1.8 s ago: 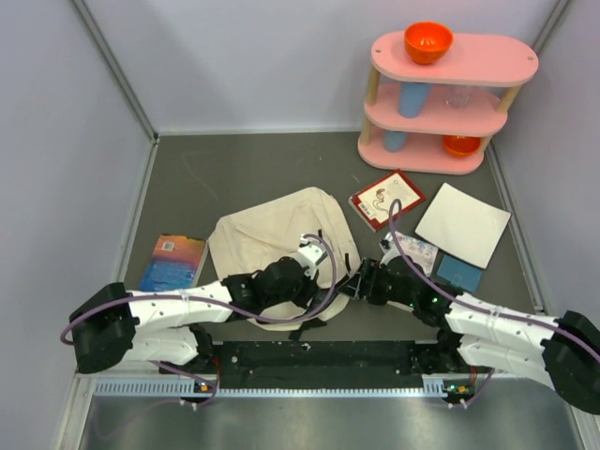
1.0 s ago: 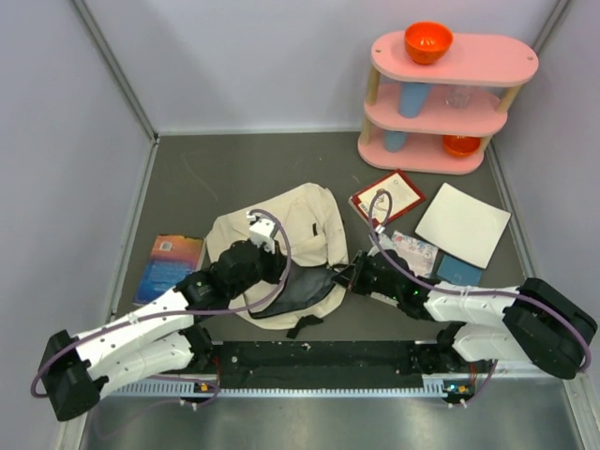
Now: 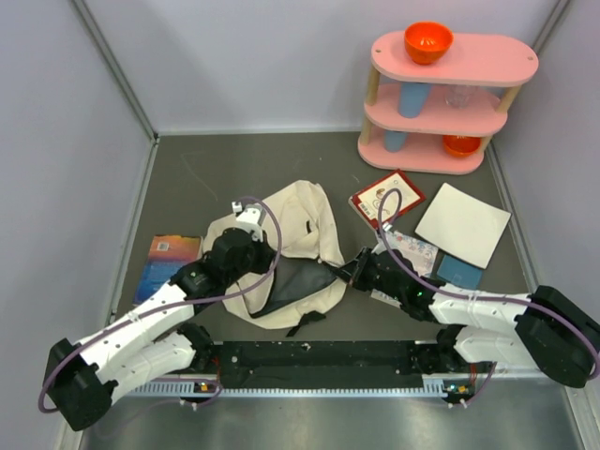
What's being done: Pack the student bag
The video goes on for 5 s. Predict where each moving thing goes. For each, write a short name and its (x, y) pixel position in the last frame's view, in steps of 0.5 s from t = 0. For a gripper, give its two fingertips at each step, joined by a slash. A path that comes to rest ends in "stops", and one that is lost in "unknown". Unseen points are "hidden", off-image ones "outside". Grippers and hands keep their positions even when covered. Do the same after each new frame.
robot's left gripper: (272, 251)/(272, 251) (272, 249)/(272, 249) (303, 282)/(303, 282) (305, 286)/(312, 290) (312, 283)/(325, 290) (328, 271)/(343, 279) (330, 280)/(330, 280) (336, 296)/(336, 296) (335, 296)/(335, 296) stops
robot's right gripper: (336, 271)/(336, 271) (336, 271)/(336, 272) (351, 274)/(366, 276) (339, 265)/(356, 263) (345, 265)/(346, 265) (346, 268)/(346, 268) (353, 259)/(353, 259) (345, 258)/(345, 258) (335, 259)/(335, 259) (331, 255)/(331, 255) (342, 245)/(357, 243)

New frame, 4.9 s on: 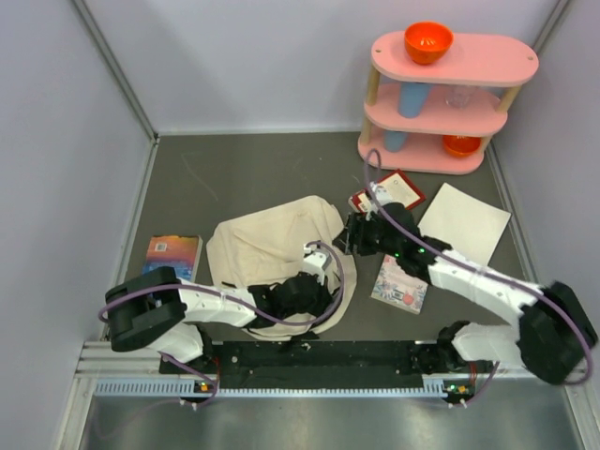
cream backpack: (281, 265) (281, 265) (281, 265) (279, 263) (278, 262) (278, 259) (279, 254) stops
robot's left gripper: (332, 299)/(332, 299) (330, 295)/(330, 295) (328, 295)/(328, 295) (319, 281)/(319, 281) (301, 273)/(301, 273) (317, 240)/(317, 240) (299, 240)/(324, 253) (339, 236)/(363, 247) (368, 252)/(391, 260) (379, 263)/(399, 268) (383, 265)/(393, 267)
robot's right gripper: (334, 241)/(350, 240) (342, 286)/(356, 284) (342, 291)/(347, 291) (346, 287)/(346, 287) (339, 284)/(350, 284) (343, 272)/(366, 275) (382, 254)/(410, 265) (404, 260)/(429, 279) (413, 268)/(437, 290) (404, 271)/(423, 287) (406, 275)/(421, 286)

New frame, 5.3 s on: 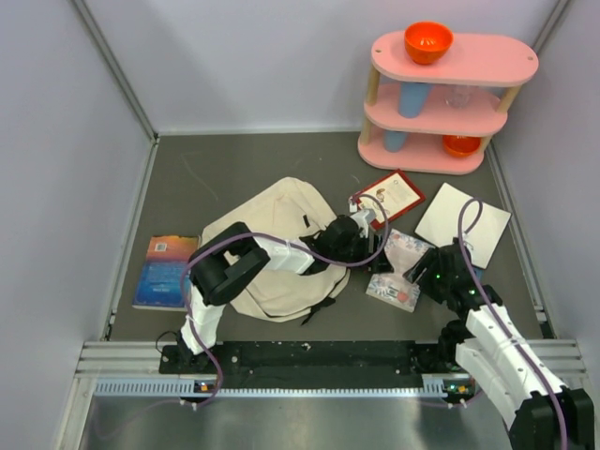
floral-cover book: (401, 270) (401, 270) (402, 270) (403, 269) (398, 267) (387, 265) (381, 262) (374, 256) (368, 248) (362, 244) (357, 247)
robot's left gripper: (376, 267)/(393, 270) (378, 269)/(382, 269) (380, 266)/(390, 268) (388, 264)/(389, 264) (384, 262)/(384, 262) (369, 258)/(369, 258) (363, 255)/(363, 255) (351, 253)/(362, 255) (350, 238)/(367, 245) (347, 231)/(356, 240) (351, 238)/(353, 241)
robot's right gripper: (405, 274)/(420, 286) (405, 275)/(420, 286) (405, 275)/(420, 286) (405, 275)/(420, 286) (397, 267)/(419, 283) (388, 260)/(407, 274) (378, 261)/(391, 272) (384, 257)/(386, 259) (380, 245)/(382, 245) (373, 243)/(373, 243) (369, 247)/(371, 246)

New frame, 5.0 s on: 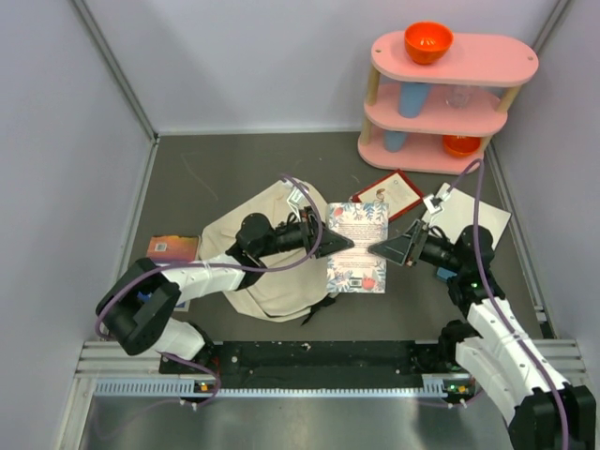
floral-cover book: (357, 247) (355, 247) (351, 254) (349, 263) (331, 261) (307, 258) (302, 253) (304, 251) (305, 252) (347, 246) (398, 234)
robot's left gripper: (351, 238)/(353, 241) (350, 239)/(351, 241) (345, 231)/(351, 239) (342, 229)/(345, 232) (334, 232)/(336, 234) (279, 226)/(282, 226) (279, 230)/(282, 229) (282, 233)/(284, 232) (279, 233)/(285, 229) (261, 235)/(286, 238) (293, 267)/(319, 286)
robot's right gripper: (369, 247)/(371, 246) (359, 251)/(364, 249) (355, 257)/(355, 256) (352, 267)/(352, 266) (349, 255)/(355, 252) (351, 272)/(362, 278) (330, 268)/(338, 274) (315, 266)/(319, 270) (313, 263)/(314, 264) (357, 251)/(360, 252) (404, 247)/(409, 249)

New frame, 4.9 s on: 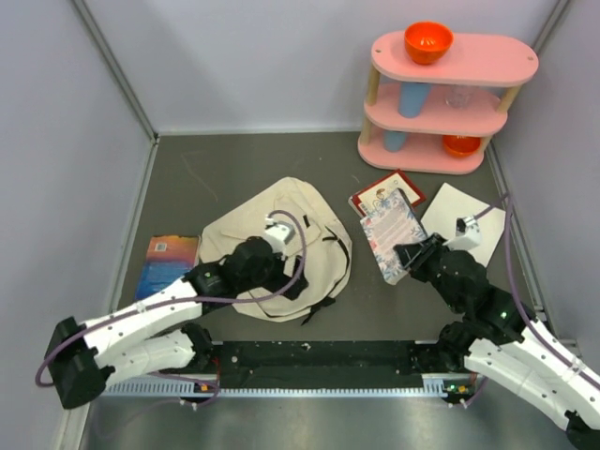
cream backpack: (280, 250) (280, 250) (280, 250) (280, 249) (282, 245) (282, 243) (282, 241) (282, 240) (287, 239) stops
floral-cover book: (395, 235) (405, 232) (396, 230) (394, 229) (386, 227) (359, 233) (341, 245) (327, 259) (309, 245) hidden hidden
robot's left gripper: (280, 269)/(306, 283) (309, 270)/(329, 289) (314, 281)/(328, 296) (320, 289)/(320, 289) (306, 240)/(306, 240) (295, 206)/(295, 206) (296, 204)/(296, 204) (299, 202)/(299, 202) (308, 204)/(308, 204) (313, 203)/(313, 203) (323, 194)/(323, 194)
robot's right gripper: (397, 247)/(401, 249) (407, 239)/(412, 242) (398, 236)/(403, 239) (396, 235)/(401, 238) (390, 233)/(394, 235) (367, 241)/(371, 242) (353, 256)/(356, 256) (338, 264)/(341, 265) (317, 247)/(320, 250) (293, 229)/(296, 232) (284, 220)/(287, 222)

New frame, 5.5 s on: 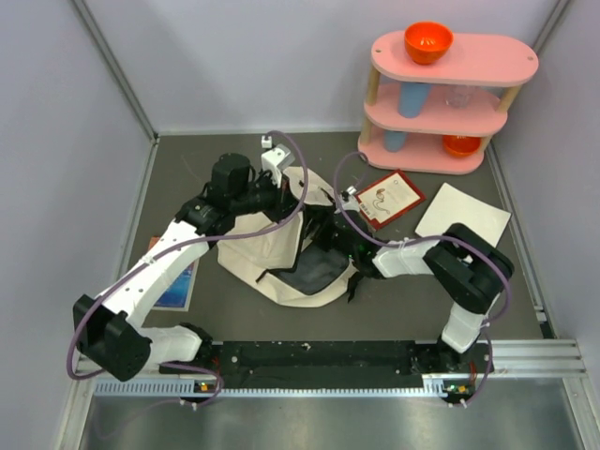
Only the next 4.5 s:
robot's left gripper: (303, 205)/(303, 205) (301, 206)/(301, 206) (303, 207)/(303, 207) (292, 204)/(292, 204) (291, 208)/(291, 208) (292, 213)/(292, 213) (304, 199)/(304, 199) (317, 184)/(317, 184) (280, 206)/(294, 211) (221, 213)/(253, 214)
robot's right gripper: (290, 225)/(303, 233) (288, 232)/(291, 233) (279, 233)/(285, 236) (298, 231)/(312, 235) (339, 231)/(359, 235) (328, 240)/(342, 242) (350, 248)/(350, 248) (347, 265)/(347, 265) (332, 248)/(348, 254) (362, 235)/(381, 241)

